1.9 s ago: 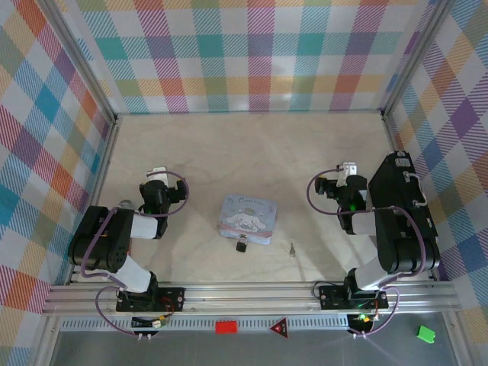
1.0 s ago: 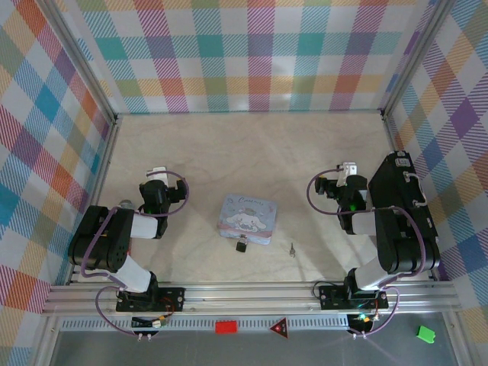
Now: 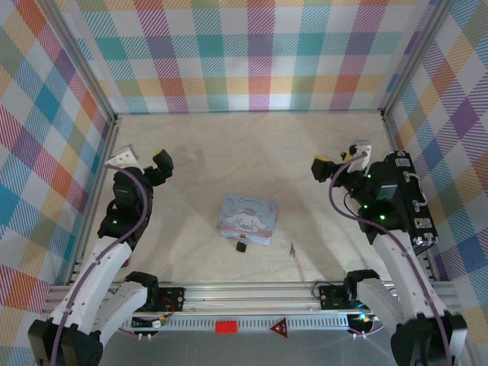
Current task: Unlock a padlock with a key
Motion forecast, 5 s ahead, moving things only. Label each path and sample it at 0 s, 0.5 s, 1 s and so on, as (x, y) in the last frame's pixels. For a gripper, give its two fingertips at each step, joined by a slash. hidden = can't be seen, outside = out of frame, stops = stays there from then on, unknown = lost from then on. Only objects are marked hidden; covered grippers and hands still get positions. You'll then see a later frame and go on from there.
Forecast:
robot's left gripper: (129, 163)/(158, 152) (149, 197)/(174, 186) (194, 205)/(220, 209) stops
robot's right gripper: (318, 156)/(344, 153) (323, 179)/(345, 186) (296, 217)/(317, 223) (295, 245)/(310, 251) (295, 250)/(303, 253) (292, 250)/(298, 252) (293, 250)/(295, 251) (291, 250)/(291, 250) (292, 245)/(293, 245) (285, 249)/(292, 251) (285, 251)/(292, 252)

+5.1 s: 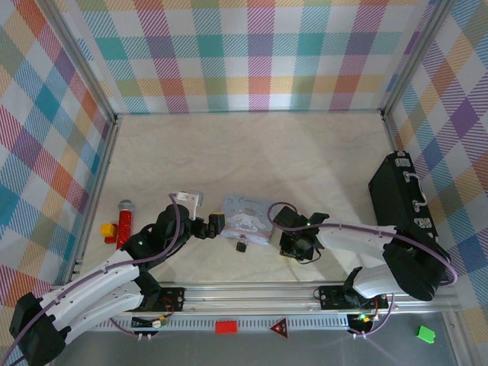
small silver key: hidden hidden hidden (242, 220) (244, 213) hidden hidden hidden hidden (242, 191) (249, 187)
robot's left gripper: (194, 204)/(220, 212) (194, 204)/(220, 212) (190, 201)/(216, 208) (224, 184)/(243, 196) (237, 190)/(248, 199) (241, 193)/(248, 199) (244, 195)/(247, 198) (246, 196)/(246, 196) (239, 187)/(239, 187) (238, 179)/(238, 179) (247, 177)/(247, 177)
robot's right gripper: (286, 251)/(292, 253) (289, 251)/(291, 252) (282, 221)/(283, 221) (246, 215)/(246, 214) (246, 207)/(246, 206) (244, 206)/(244, 206) (244, 206)/(244, 205) (244, 205)/(244, 205) (246, 201)/(250, 194) (262, 181)/(266, 180) (260, 177)/(263, 176)

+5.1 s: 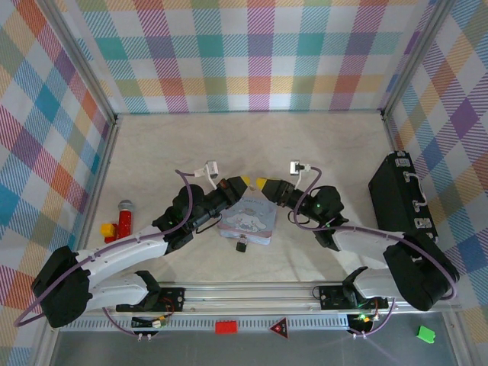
small silver key: (251, 186) (250, 185) (249, 185) (249, 184) (249, 184) (249, 184) (259, 185) (277, 203) (287, 210) (291, 211) (292, 211)
light blue cartoon tin box: (248, 219) (248, 219) (248, 219) (248, 219) (248, 219) (248, 219) (248, 219) (249, 219) (249, 219) (249, 216) (249, 194)
robot's left gripper: (247, 177)/(247, 177) (248, 176)/(248, 176) (246, 175)/(247, 175) (246, 175)/(246, 174) (246, 175)/(246, 174) (246, 174)/(246, 174) (213, 168)/(228, 161) (201, 215)/(226, 220) (226, 243)/(248, 254) (232, 231)/(254, 236) (239, 209)/(258, 211)
robot's right gripper: (258, 178)/(260, 177) (251, 183)/(253, 182) (254, 181)/(255, 181) (251, 183)/(252, 183) (252, 183)/(252, 183) (253, 183)/(253, 183) (260, 184)/(260, 184) (283, 206)/(283, 205) (289, 210)/(289, 210) (295, 210)/(295, 210) (297, 213)/(297, 213)

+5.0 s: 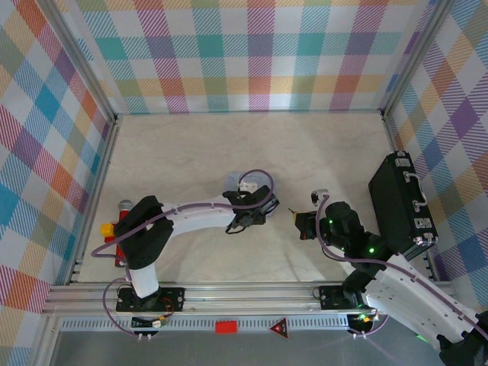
small silver key: (292, 211) (291, 214) (287, 216) (286, 216) (286, 216) (286, 216) (285, 216) (283, 218) (275, 224) (268, 225) (266, 222)
robot's left gripper: (239, 208)/(258, 210) (229, 212)/(249, 216) (239, 212)/(253, 214) (243, 208)/(256, 210) (248, 206)/(257, 208) (251, 208)/(256, 209) (252, 207)/(258, 208) (251, 205)/(256, 206) (250, 206)/(254, 207) (247, 209)/(252, 209) (246, 210)/(251, 210)
robot's right gripper: (297, 213)/(297, 213) (295, 215)/(295, 215) (290, 215)/(290, 215) (290, 216)/(290, 216) (289, 215)/(290, 215) (289, 216)/(290, 216) (289, 216)/(289, 216) (288, 217)/(288, 217) (279, 226)/(279, 226) (272, 227)/(272, 227) (270, 223)/(270, 223)

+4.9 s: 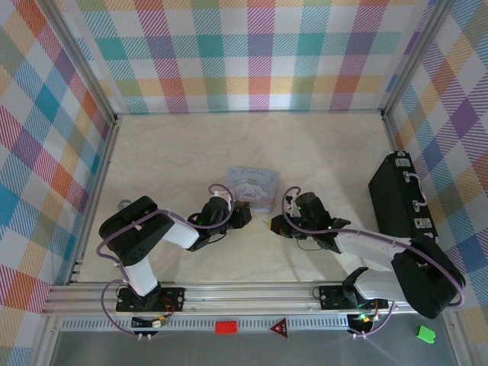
robot's left gripper: (247, 210)/(251, 209) (247, 210)/(251, 210) (248, 210)/(251, 210) (251, 211)/(252, 210) (253, 209)/(254, 208) (254, 208)/(255, 207) (254, 207)/(255, 206) stops

